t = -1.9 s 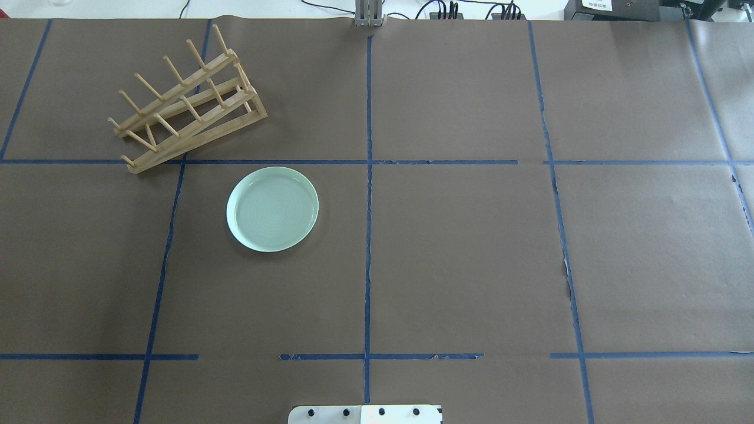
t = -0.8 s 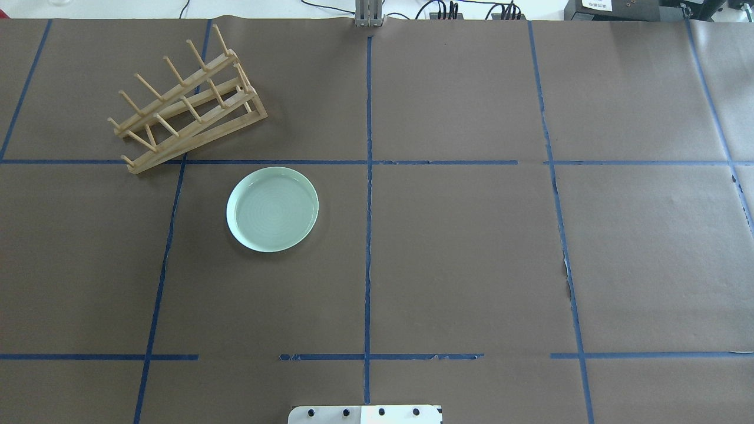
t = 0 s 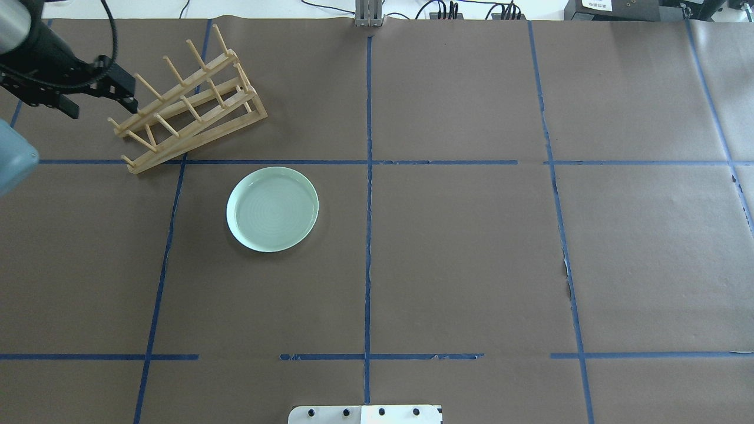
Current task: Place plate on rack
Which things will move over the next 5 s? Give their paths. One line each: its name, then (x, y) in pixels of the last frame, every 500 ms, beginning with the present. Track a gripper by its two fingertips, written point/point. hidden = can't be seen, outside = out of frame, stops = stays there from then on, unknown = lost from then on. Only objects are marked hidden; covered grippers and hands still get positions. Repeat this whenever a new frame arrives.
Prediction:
pale green plate: (272, 208) (272, 208) (272, 208) (272, 208) (272, 208) (272, 208) (272, 208) (271, 212) (269, 213) (240, 208) (187, 146)
robot's left gripper: (81, 114)/(136, 110) (187, 162)/(238, 156) (252, 185)/(301, 178) (286, 195)/(329, 188) (290, 197)/(331, 191) (296, 203)/(330, 198) (300, 208)/(327, 204) (312, 207)/(318, 206) (315, 206)/(316, 206) (289, 198)/(290, 198) (234, 124)/(235, 124)

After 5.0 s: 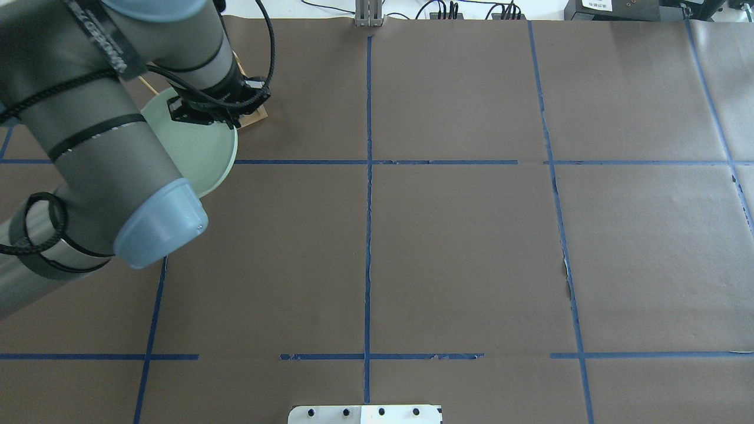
pale green plate: (185, 144) (163, 106) (142, 68) (131, 38) (147, 26) (162, 14) (174, 6) (184, 1) (193, 3) (202, 11) (204, 18)
robot's left gripper: (231, 120)/(233, 120) (176, 40)/(178, 39) (143, 4)/(145, 3) outside outside outside outside outside outside outside outside

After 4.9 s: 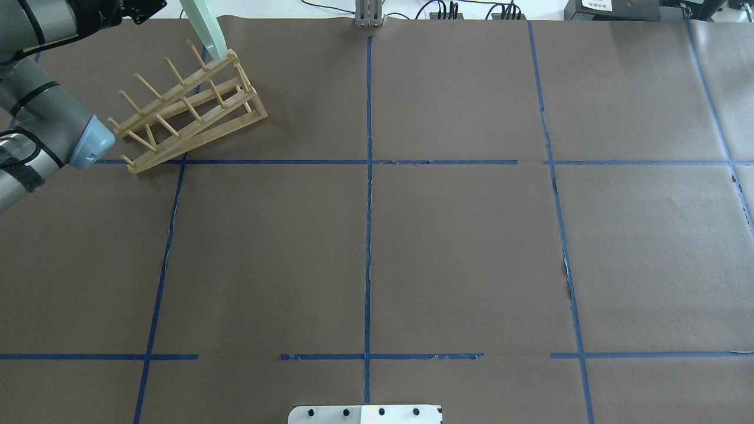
pale green plate: (203, 15) (208, 29) (214, 42) (217, 46) stops
robot's left gripper: outside (209, 4)/(209, 3) (207, 11)/(207, 10) (205, 17)/(208, 9) (193, 28)/outside (180, 20)/outside (122, 14)/outside (32, 21)/(78, 23) outside/(18, 93) outside outside

